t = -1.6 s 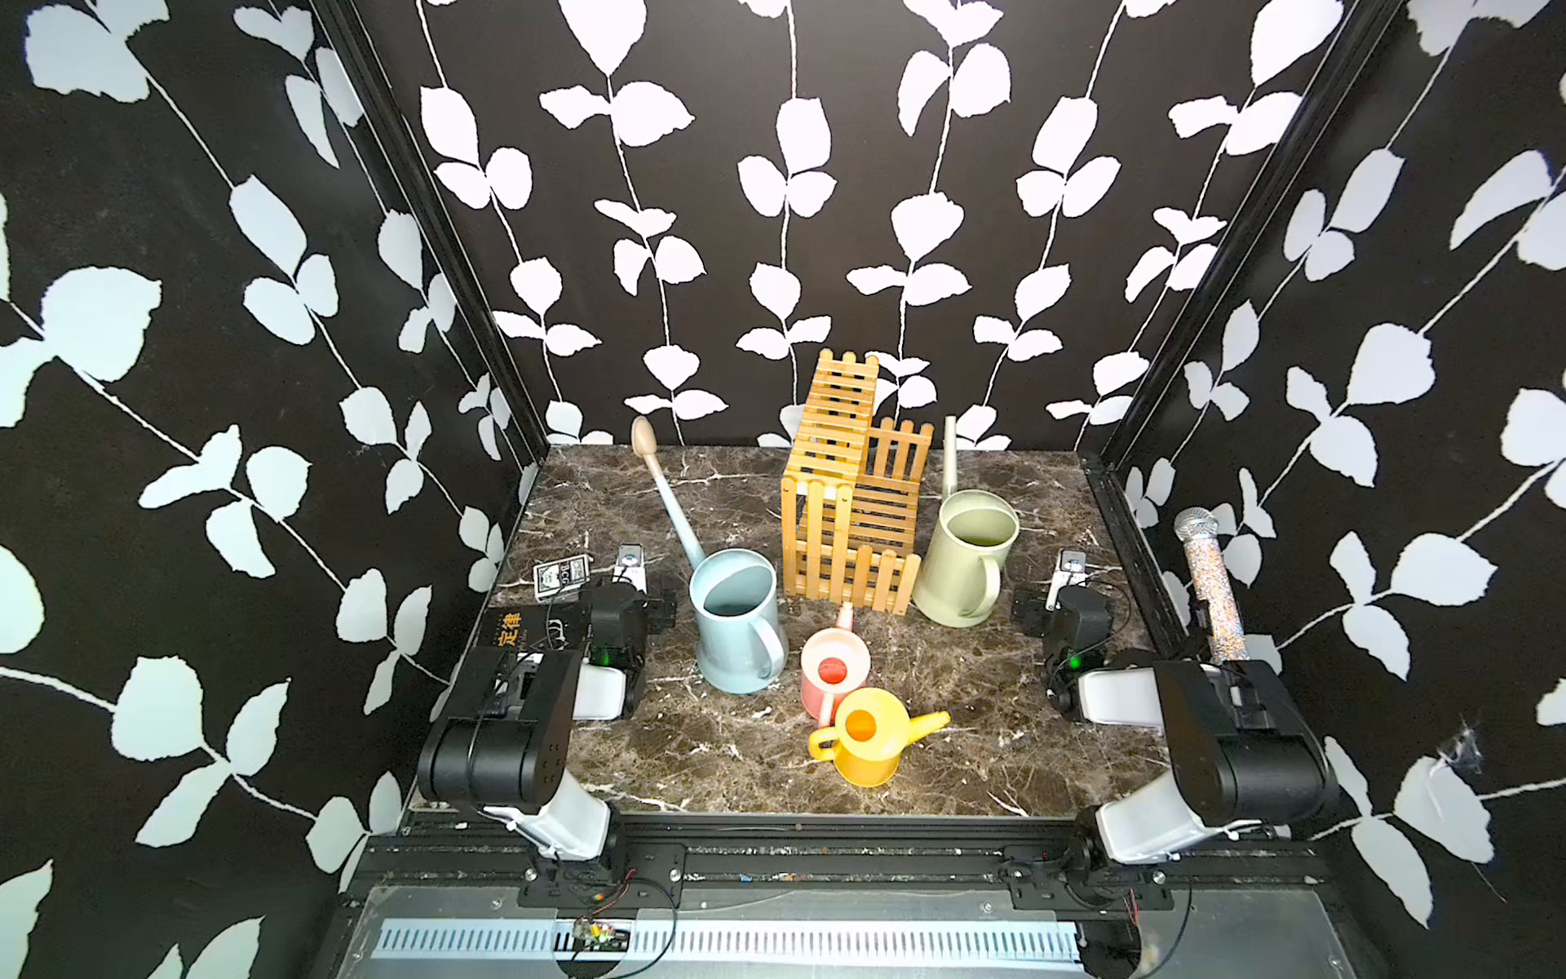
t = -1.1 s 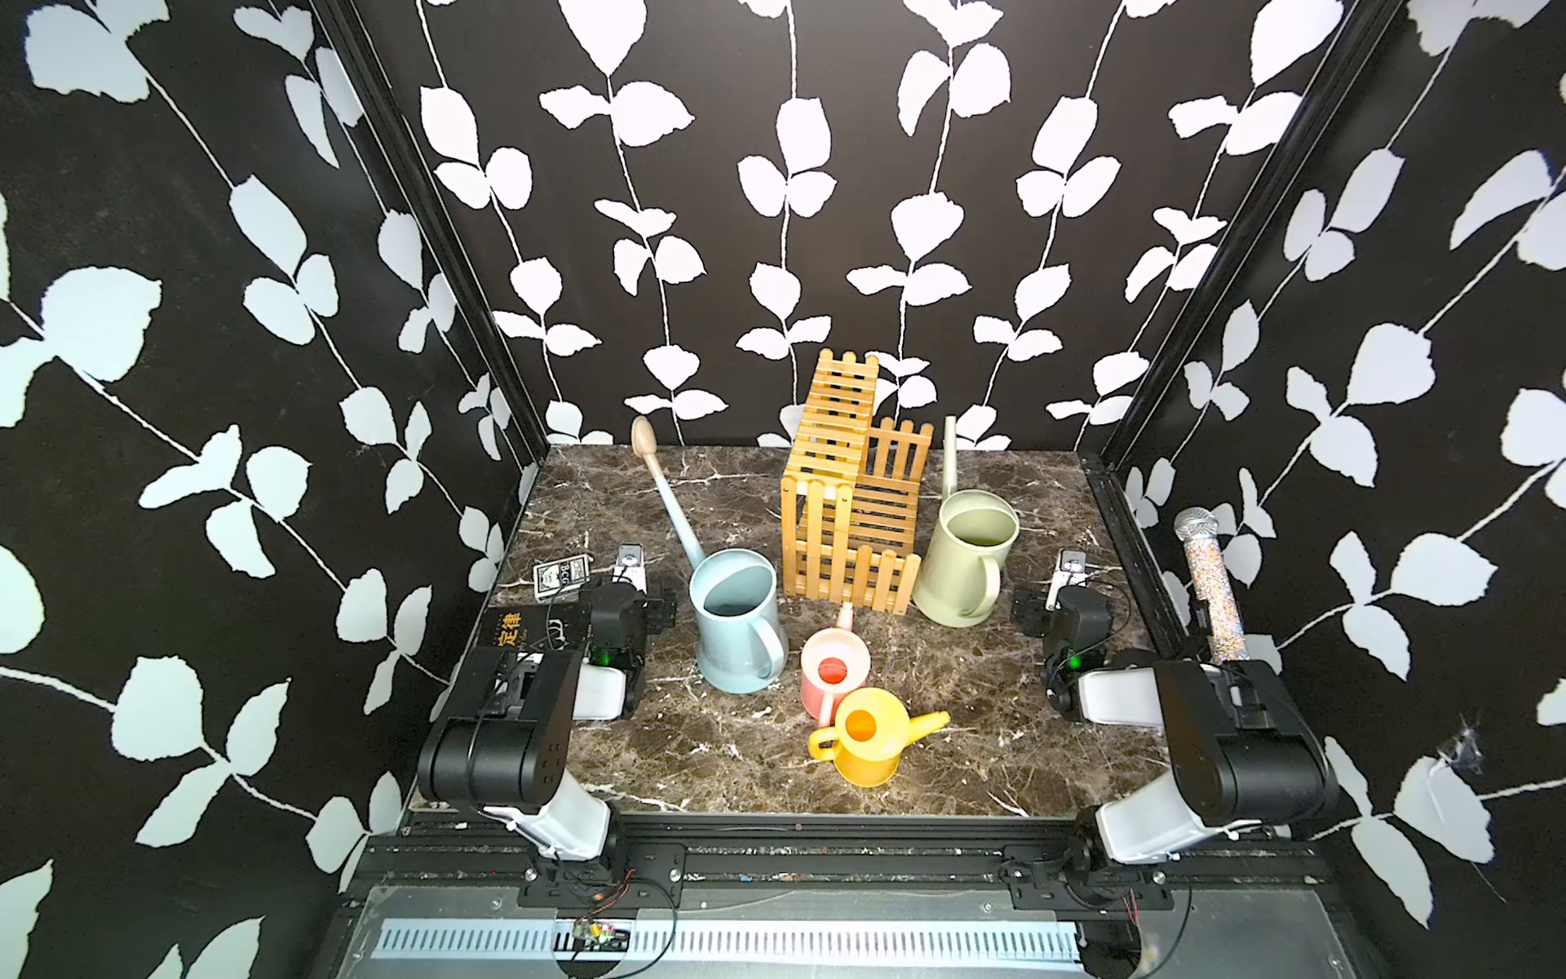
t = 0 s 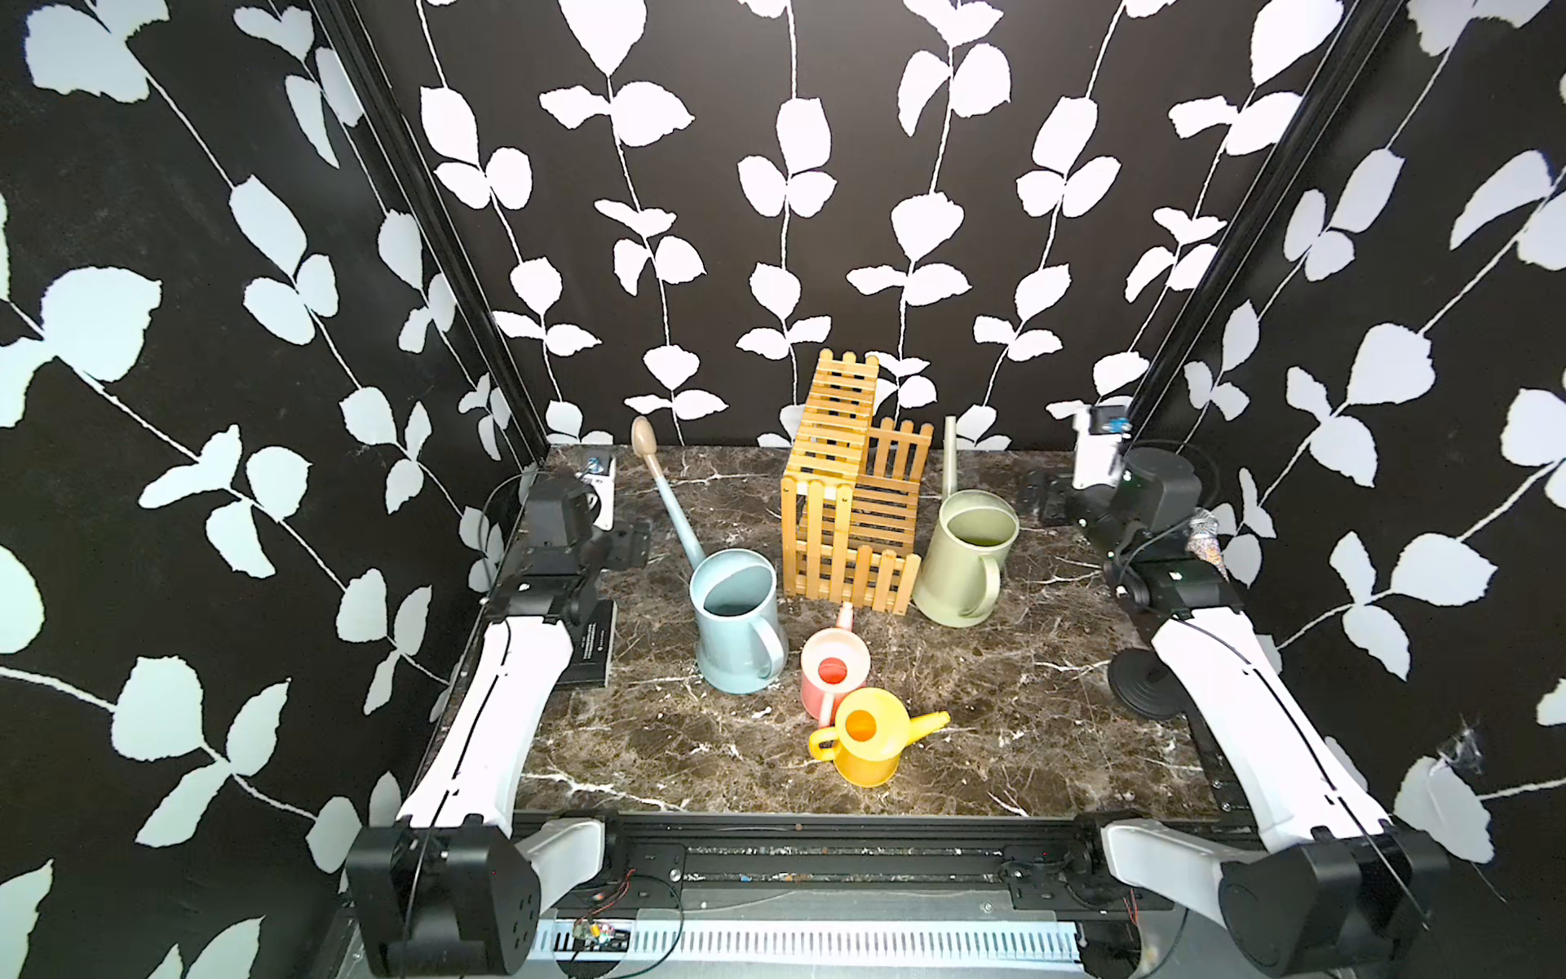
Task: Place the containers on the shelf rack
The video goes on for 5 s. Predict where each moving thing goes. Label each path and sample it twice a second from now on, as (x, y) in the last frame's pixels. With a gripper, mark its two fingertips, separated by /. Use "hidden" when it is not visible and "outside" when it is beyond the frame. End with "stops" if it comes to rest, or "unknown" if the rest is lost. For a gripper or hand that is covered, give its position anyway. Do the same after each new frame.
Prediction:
robot's left gripper: (570, 513)/(637, 521) (546, 553)/(610, 551) stops
robot's right gripper: (1006, 463)/(1070, 458) (889, 552)/(925, 510) (860, 548)/(881, 514) (823, 510)/(836, 491) (786, 495)/(790, 491) (757, 453)/(761, 451) (760, 429)/(764, 428) (763, 421)/(768, 420) (765, 417)/(769, 416) (757, 412)/(786, 412) (781, 427)/(823, 428)

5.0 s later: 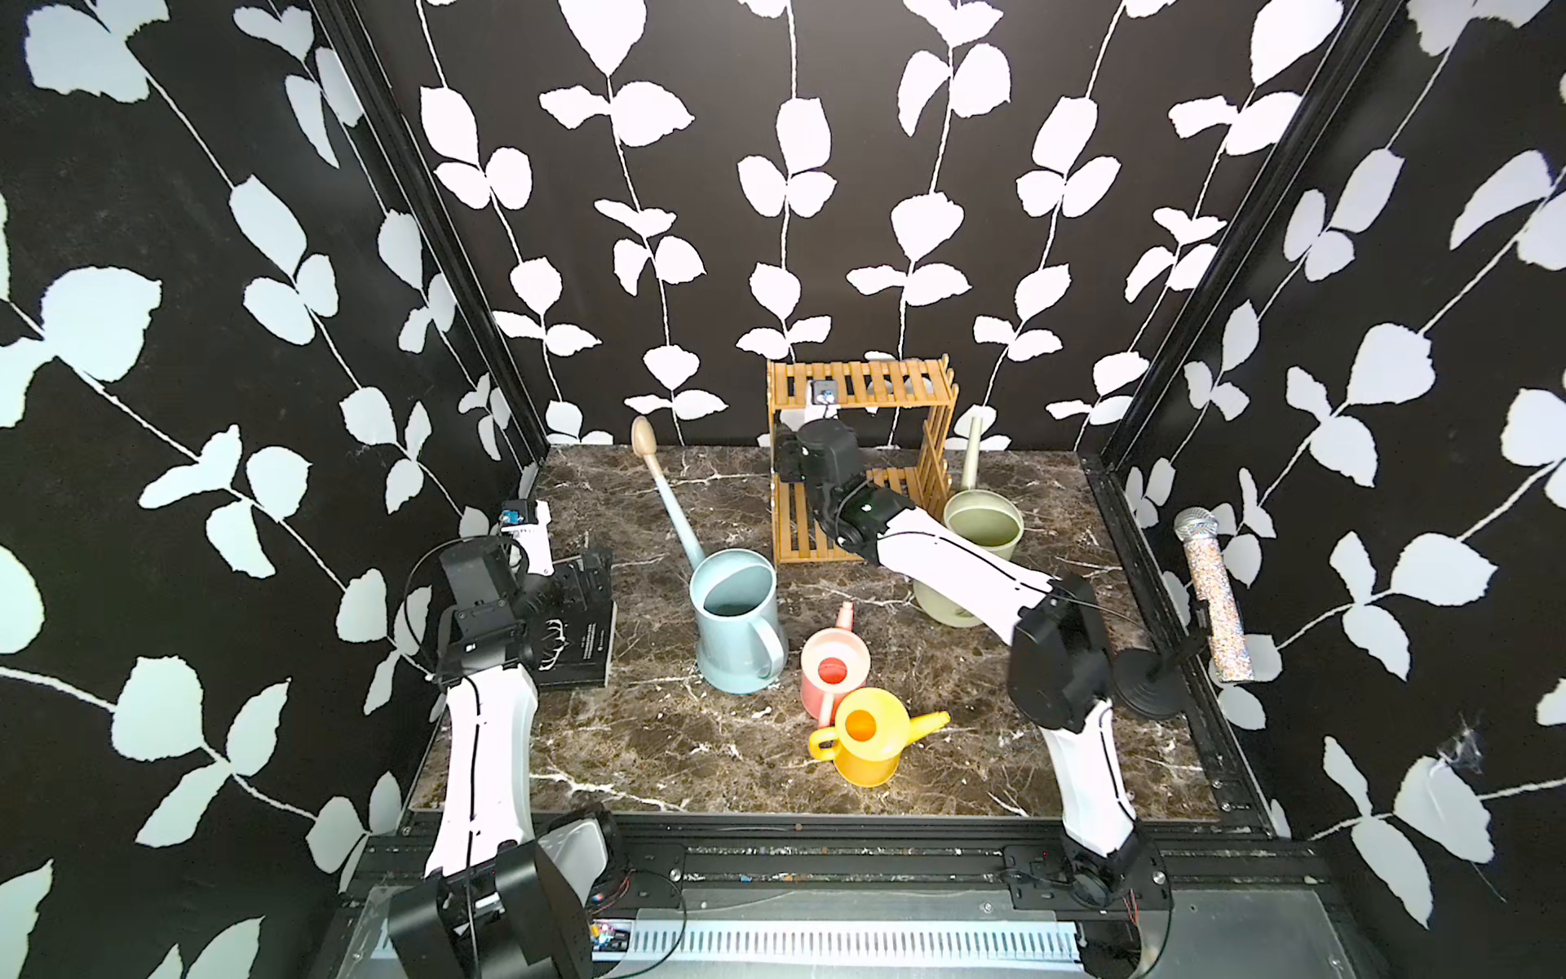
green watering can: (967, 546) (967, 546) (967, 546) (967, 546) (967, 546) (975, 551) (996, 563) (937, 560) (915, 563) (903, 529) (894, 496)
robot's right gripper: (781, 427)/(823, 428) (846, 460)/(903, 460) (935, 507)/(1003, 511) (980, 558)/(1033, 567) (969, 564)/(1003, 570) (987, 572)/(998, 574) (1011, 586)/(1023, 588) (962, 588)/(974, 586) (937, 583)/(948, 581) (928, 550)/(939, 549) (912, 508)/(922, 507)

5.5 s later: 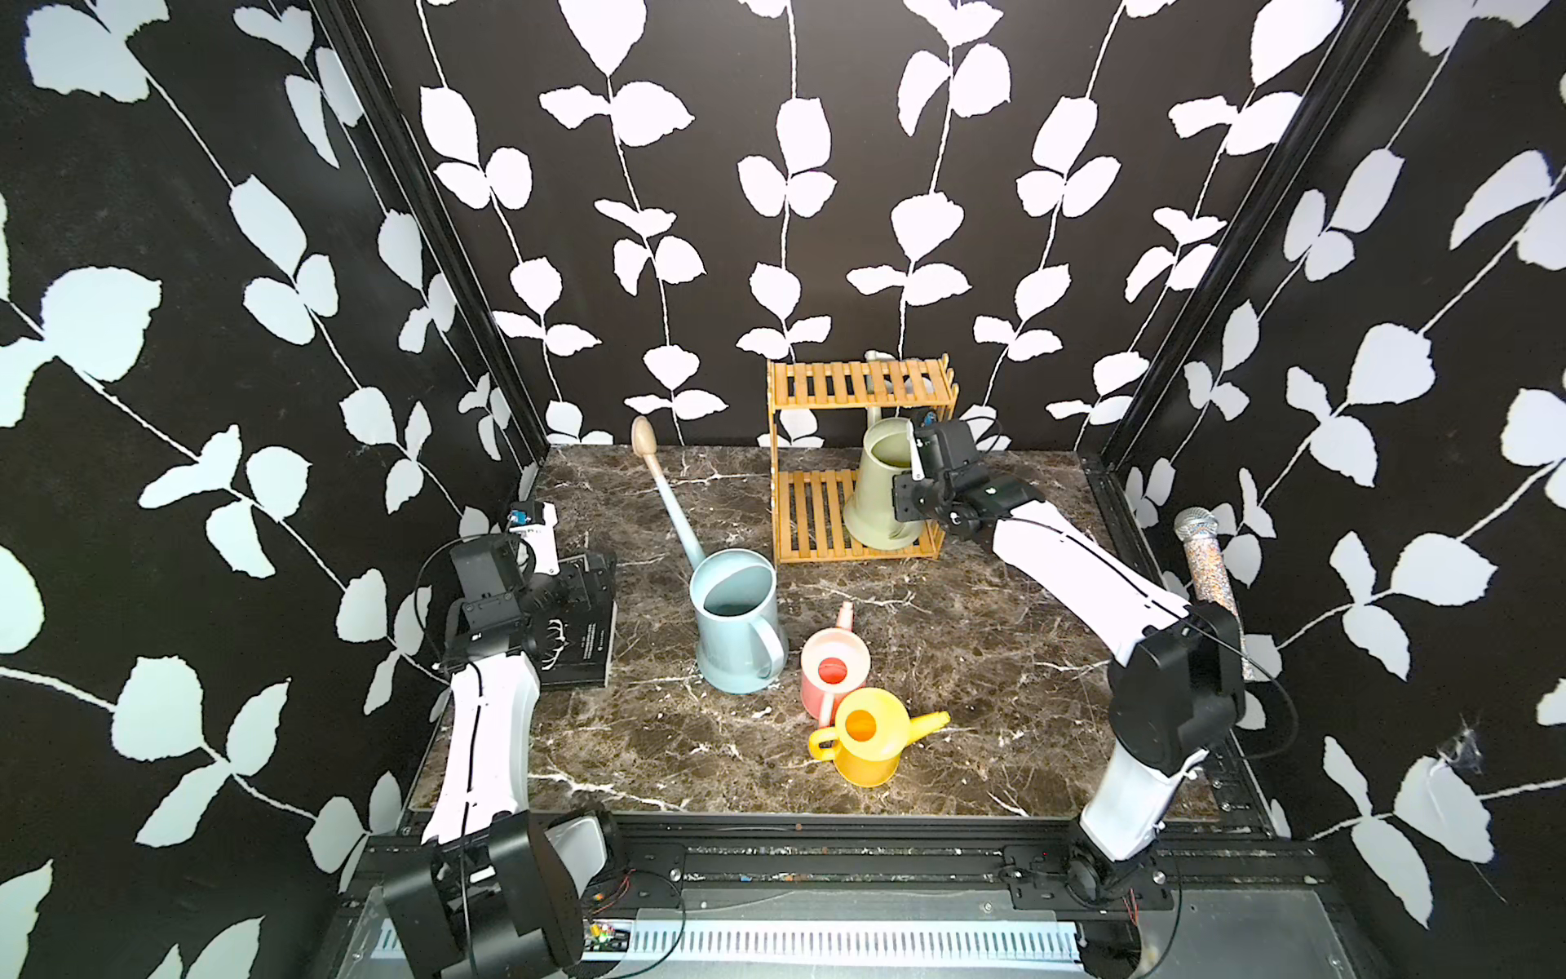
robot's left gripper: (557, 566)/(615, 558) (557, 566)/(615, 558) (556, 565)/(615, 557) (556, 565)/(615, 557) (557, 566)/(615, 558) (557, 567)/(615, 559) (584, 533)/(641, 542) (666, 515)/(713, 563) (779, 534)/(799, 602) (801, 555)/(805, 625) (776, 576)/(770, 645)
robot's right gripper: (901, 487)/(911, 486) (908, 486)/(918, 485) (910, 484)/(920, 483) (907, 479)/(927, 478) (909, 479)/(921, 479) (905, 477)/(928, 477) (922, 467)/(968, 467) (945, 498)/(1007, 502) (973, 517)/(1035, 527) (1007, 557)/(1072, 561) (1004, 574)/(1069, 572)

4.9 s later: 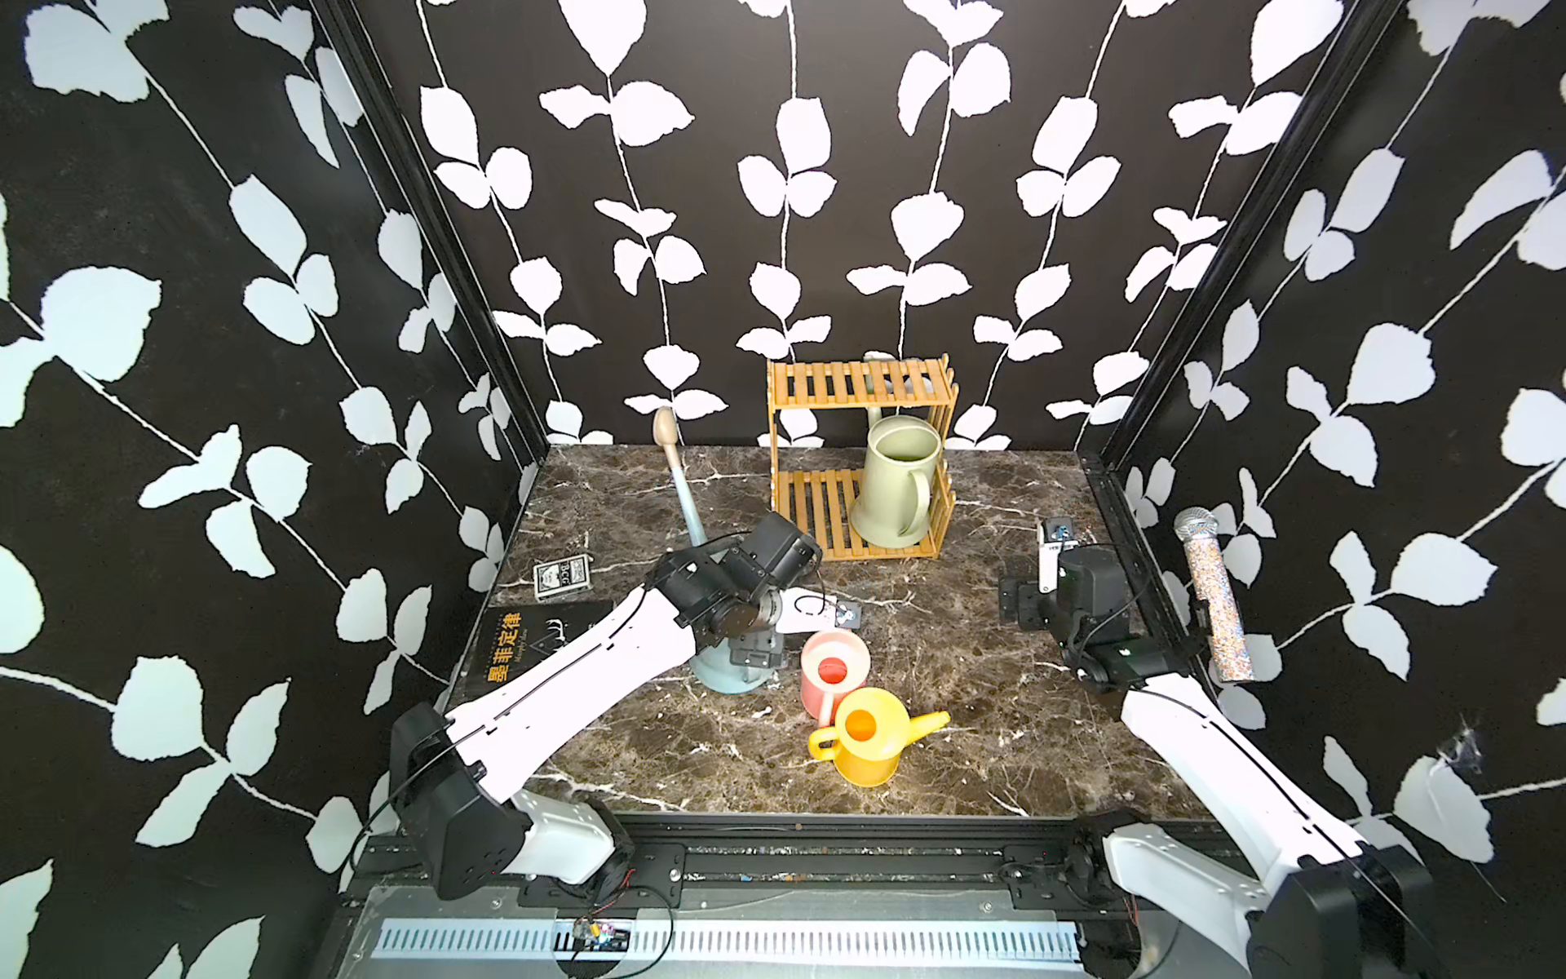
light blue watering can: (722, 605) (712, 607) (710, 609) (710, 609) (710, 609) (710, 609) (710, 609) (708, 577) (727, 584) (751, 601) (754, 619)
robot's left gripper: (782, 575)/(777, 644) (734, 593)/(725, 662) (686, 606)/(692, 678) (655, 626)/(703, 662) (669, 627)/(701, 640) (669, 634)/(712, 655) (672, 633)/(690, 641) (663, 608)/(672, 613) (686, 604)/(695, 608) (710, 611)/(718, 614) (711, 623)/(720, 625)
robot's right gripper: (1005, 576)/(1069, 573) (1001, 573)/(1064, 569) (996, 581)/(1058, 576) (996, 584)/(1057, 579) (996, 584)/(1057, 579) (995, 586)/(1056, 581) (995, 586)/(1057, 581) (996, 586)/(1057, 581) (994, 587)/(1055, 581) (994, 588)/(1055, 582) (975, 519)/(1026, 519)

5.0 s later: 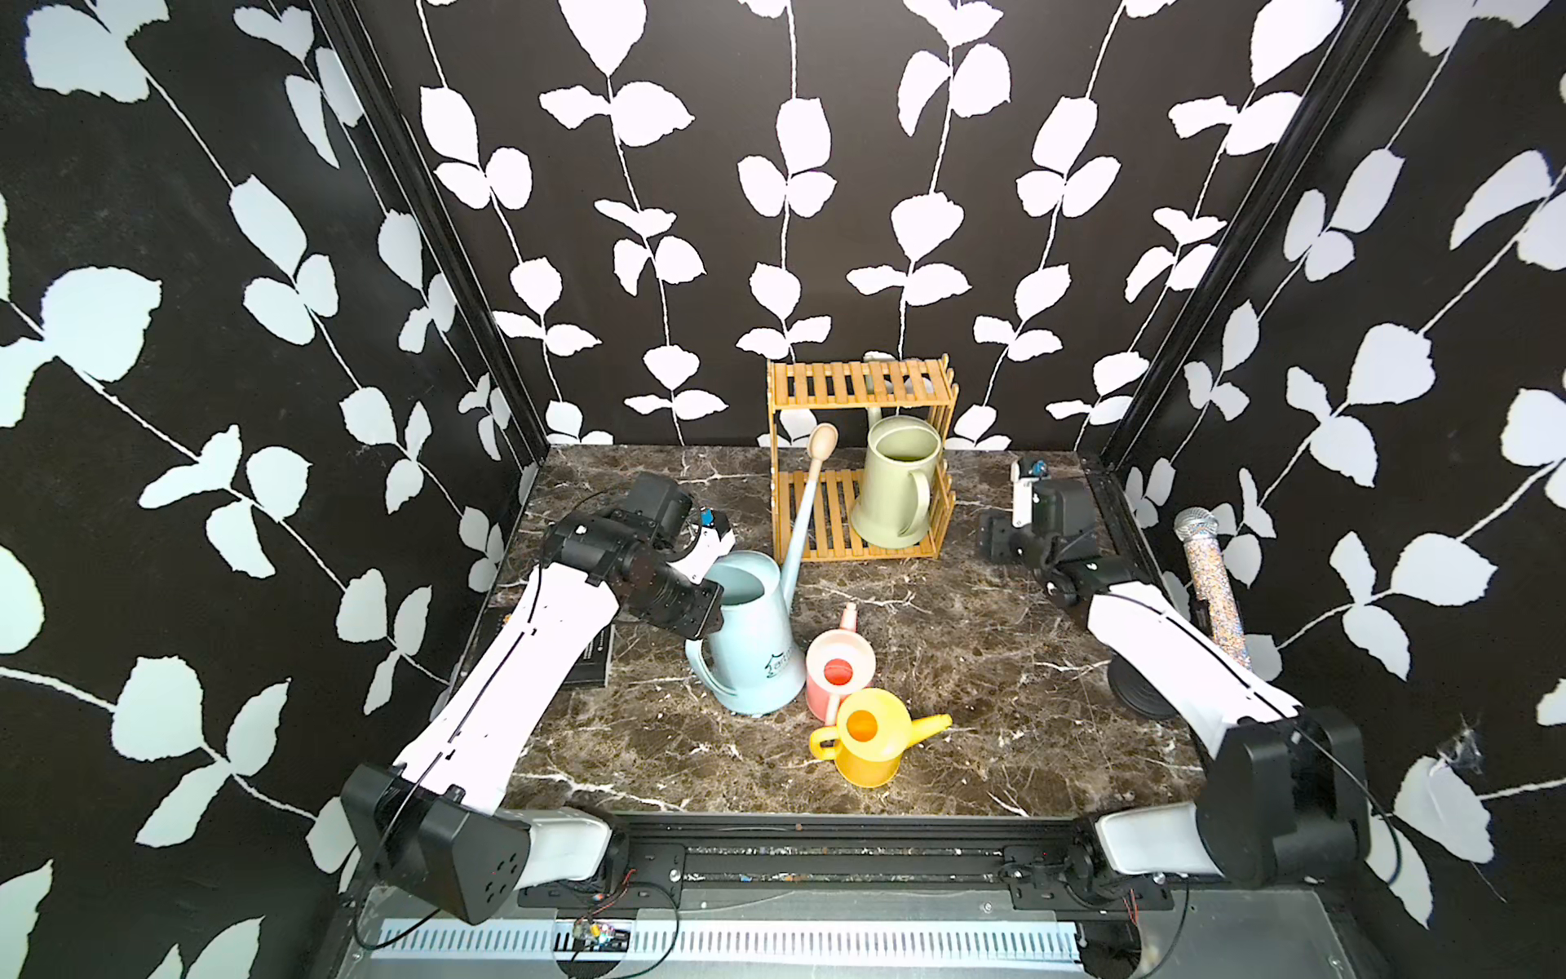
light blue watering can: (754, 619) (759, 614) (763, 597) (782, 574) (800, 555) (805, 546) (811, 546) (816, 528) (811, 528) (815, 515) (821, 498)
robot's left gripper: (711, 623)/(720, 625) (718, 617)/(727, 620) (726, 601)/(735, 602) (748, 571)/(757, 573) (768, 551)/(777, 553) (776, 541)/(786, 544) (783, 550)/(792, 551) (786, 510)/(795, 511) (789, 499)/(798, 502) (786, 477)/(795, 481) (798, 481)/(807, 484)
robot's right gripper: (975, 519)/(1026, 519) (945, 501)/(983, 502) (933, 490)/(952, 490) (938, 495)/(942, 495) (941, 509)/(947, 510) stops

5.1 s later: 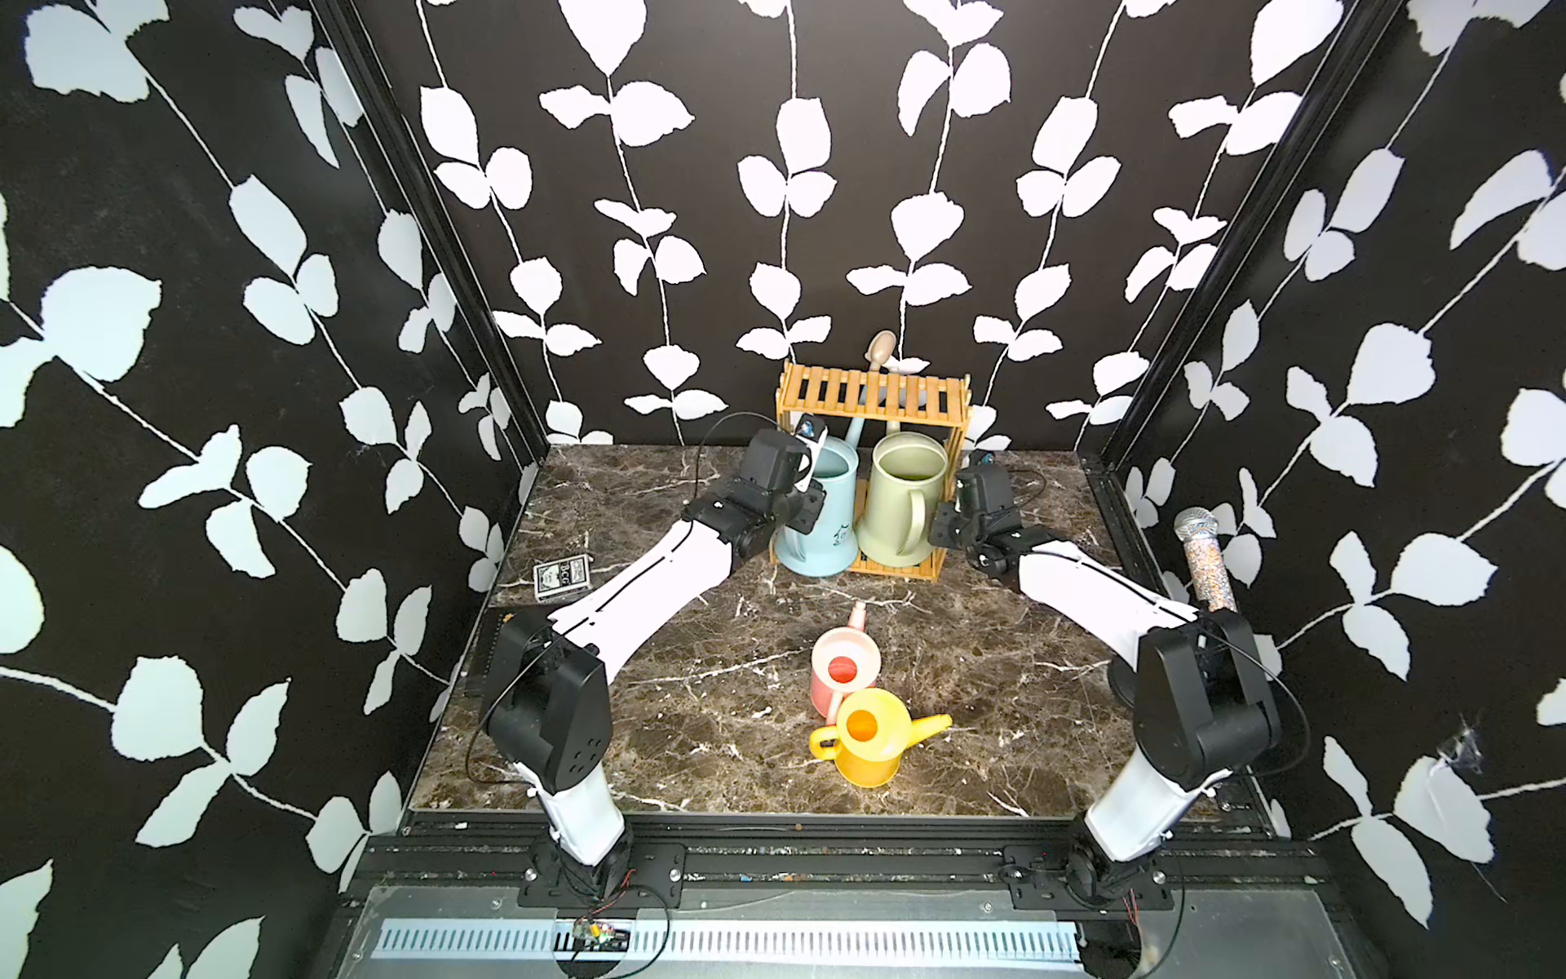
robot's left gripper: (802, 481)/(810, 485) (804, 482)/(812, 486) (805, 482)/(814, 486) (805, 484)/(814, 487) (805, 485)/(814, 487) (804, 484)/(813, 487) (804, 483)/(813, 486) (806, 484)/(815, 487) (808, 486)/(823, 493) (801, 472)/(846, 495) (726, 456)/(784, 479)
robot's right gripper: (939, 516)/(944, 517) (938, 516)/(943, 517) (927, 524)/(948, 528) (914, 500)/(939, 505) (878, 495)/(907, 503) (898, 498)/(908, 501) (908, 508)/(918, 509) (906, 519)/(917, 519) stops

